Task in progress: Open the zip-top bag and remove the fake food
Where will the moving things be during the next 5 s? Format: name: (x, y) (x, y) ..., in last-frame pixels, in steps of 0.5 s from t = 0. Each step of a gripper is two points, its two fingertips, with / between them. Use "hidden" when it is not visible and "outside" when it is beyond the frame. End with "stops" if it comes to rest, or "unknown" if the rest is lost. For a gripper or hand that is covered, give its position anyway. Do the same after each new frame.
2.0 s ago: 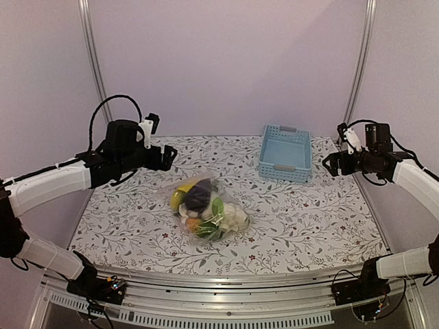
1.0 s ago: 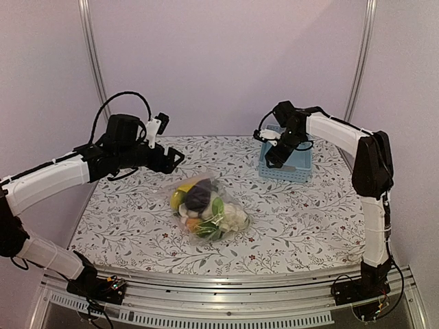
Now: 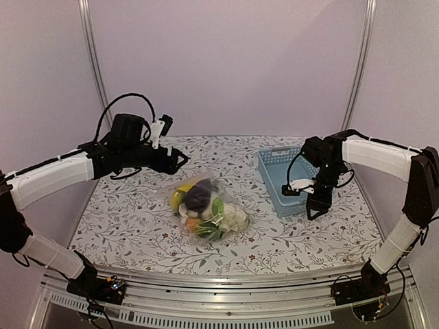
light blue plastic basket: (294, 181) (294, 181) (294, 181) (301, 195) stops
robot's left gripper: (166, 153)/(187, 160) (149, 167)/(166, 164) (155, 181)/(168, 174) (166, 185)/(176, 179) (170, 190)/(177, 186) (161, 192)/(174, 187) (146, 202)/(158, 189) (154, 194)/(162, 180) (152, 202)/(160, 188) (152, 204)/(160, 190) (162, 192)/(164, 188)
robot's right gripper: (310, 219)/(311, 208) (296, 197)/(299, 187) (292, 198)/(295, 194) (304, 221)/(307, 217) (298, 198)/(301, 193) (294, 196)/(297, 190) (290, 195)/(294, 189) (291, 198)/(295, 192) stops

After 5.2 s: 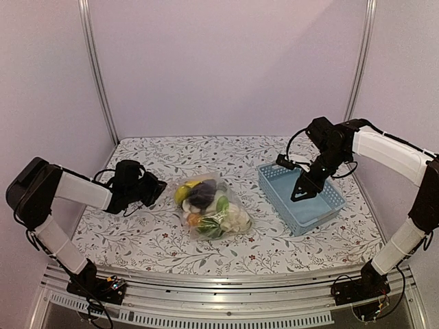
clear zip-top bag of fake food: (209, 207) (207, 184) (205, 177) (212, 185) (215, 197) (215, 199) (217, 199) stops
robot's left gripper: (164, 185)/(165, 184) (181, 128)/(181, 127) (193, 124)/(194, 124) (206, 136)/(206, 136) (214, 155)/(214, 155) (210, 151)/(211, 158) (205, 155)/(206, 159) (209, 157)/(209, 159) (211, 159)/(211, 159) stops
robot's right gripper: (293, 200)/(296, 193) (288, 178)/(290, 170) (264, 161)/(263, 149) (254, 159)/(252, 145) (239, 179)/(239, 168) (236, 176)/(236, 176) (239, 176)/(239, 175) (241, 176)/(241, 176) (230, 148)/(231, 138) (211, 146)/(214, 137) (210, 147)/(212, 140)

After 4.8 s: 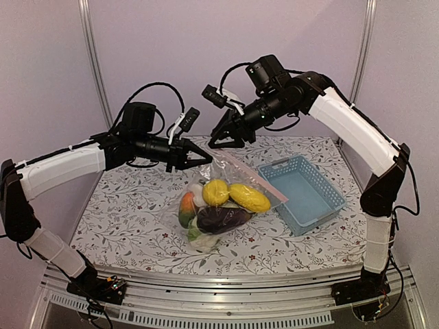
robot's left gripper: (212, 160)/(212, 160) (212, 160)/(212, 160) (212, 160)/(212, 160) (211, 156)/(212, 161) (211, 158)/(211, 159) (210, 160)/(210, 160) (202, 152)/(202, 152) (200, 151)/(200, 151) (197, 149)/(197, 149) (198, 150)/(198, 150) (202, 157)/(202, 157)
robot's right gripper: (210, 146)/(212, 138) (210, 146)/(211, 142) (211, 147)/(212, 144) (213, 153)/(213, 152) (212, 154)/(212, 154) (216, 159)/(216, 158) (231, 165)/(231, 164) (255, 178)/(255, 177) (273, 195)/(274, 193) (270, 178)/(271, 168) (244, 177)/(245, 169)

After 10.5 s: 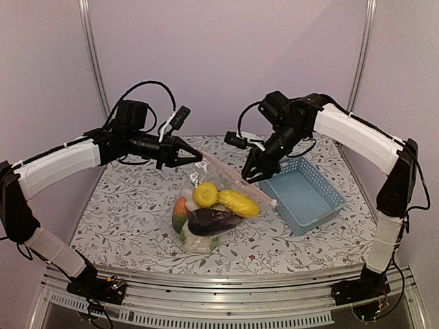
clear zip-top bag of fake food: (217, 202) (211, 196) (212, 186) (211, 194) (215, 205) (216, 207) (216, 206) (215, 207) (213, 202) (214, 180) (213, 180)
robot's left gripper: (202, 158)/(202, 158) (197, 149)/(198, 155) (166, 120)/(174, 130) (181, 158)/(192, 161) (199, 190)/(210, 201) (213, 199)/(228, 215) (218, 196)/(231, 211) (220, 208)/(232, 225) (216, 211)/(216, 211) (221, 154)/(221, 154) (215, 159)/(215, 159)
robot's right gripper: (243, 184)/(243, 178) (232, 169)/(232, 169) (203, 151)/(203, 150) (218, 185)/(218, 178) (237, 204)/(238, 193) (238, 204)/(239, 198) (240, 200)/(241, 194) (239, 200)/(241, 194) (249, 191)/(251, 185) (260, 183)/(262, 176) (223, 172)/(225, 167)

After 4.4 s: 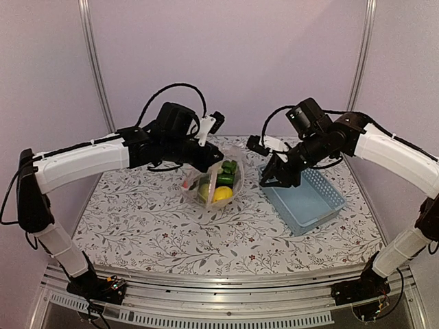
clear zip-top bag of fake food: (215, 180) (213, 180) (211, 180) (211, 187) (213, 188) (219, 175) (218, 179) (221, 191) (217, 191) (211, 189) (206, 192)
robot's left gripper: (221, 157)/(221, 157) (217, 159)/(217, 159) (213, 160)/(213, 160) (214, 174)/(214, 173) (220, 171)/(220, 171) (227, 148)/(227, 148) (228, 157)/(228, 157) (221, 183)/(221, 183) (222, 190)/(222, 190) (219, 188)/(219, 188) (218, 187)/(218, 187)
robot's right gripper: (261, 184)/(263, 177) (224, 171)/(226, 166) (225, 189)/(229, 183) (223, 201)/(233, 192) (226, 199)/(235, 194) (247, 168)/(255, 164) (237, 183)/(241, 181) (232, 202)/(236, 200) (227, 207)/(237, 203) (219, 207)/(232, 203) (226, 203)/(231, 201)

